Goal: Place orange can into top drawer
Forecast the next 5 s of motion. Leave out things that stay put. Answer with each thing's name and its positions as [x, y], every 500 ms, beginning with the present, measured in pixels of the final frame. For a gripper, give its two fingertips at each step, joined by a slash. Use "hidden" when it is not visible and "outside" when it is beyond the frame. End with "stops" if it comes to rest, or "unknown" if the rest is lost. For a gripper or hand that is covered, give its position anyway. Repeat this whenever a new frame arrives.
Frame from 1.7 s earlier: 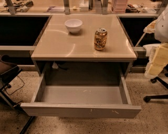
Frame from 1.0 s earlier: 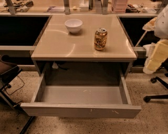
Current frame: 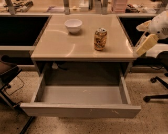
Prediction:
robot gripper: [135, 55]/[137, 28] [133, 53]/[134, 27] [131, 52]/[132, 26] [124, 45]/[124, 22] [117, 39]/[115, 18] [111, 36]/[110, 19] [109, 38]/[109, 23] [107, 41]/[107, 25] [104, 46]/[105, 30] [102, 45]/[104, 31] [99, 42]/[103, 33]

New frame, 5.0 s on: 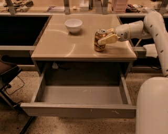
orange can: [101, 41] [106, 40] [112, 40] [118, 43] [127, 52] [135, 61] [132, 71] [124, 81] [121, 85] [117, 85] [107, 83]
robot gripper: [99, 42]/[103, 33] [104, 42]/[108, 33] [110, 41]/[113, 33] [116, 44]/[120, 35] [124, 53]/[128, 43] [132, 62]/[137, 52] [129, 72]/[133, 62] [121, 83]/[126, 73] [118, 87]/[123, 77] [113, 87]/[118, 78] [103, 85]/[108, 77]

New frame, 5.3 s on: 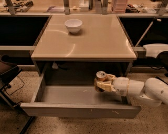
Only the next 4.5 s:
orange can: [100, 82] [101, 82] [101, 83] [101, 83] [99, 85] [97, 86] [97, 86] [97, 88] [98, 89] [99, 90]
robot gripper: [97, 83]/[102, 76] [97, 85]/[101, 76] [97, 87]/[101, 77] [97, 88]/[101, 77] [95, 88]/[99, 78] [93, 88]/[97, 79] [93, 88]/[97, 79] [92, 91]/[97, 80] [92, 95]/[98, 78] [93, 99]/[100, 76]

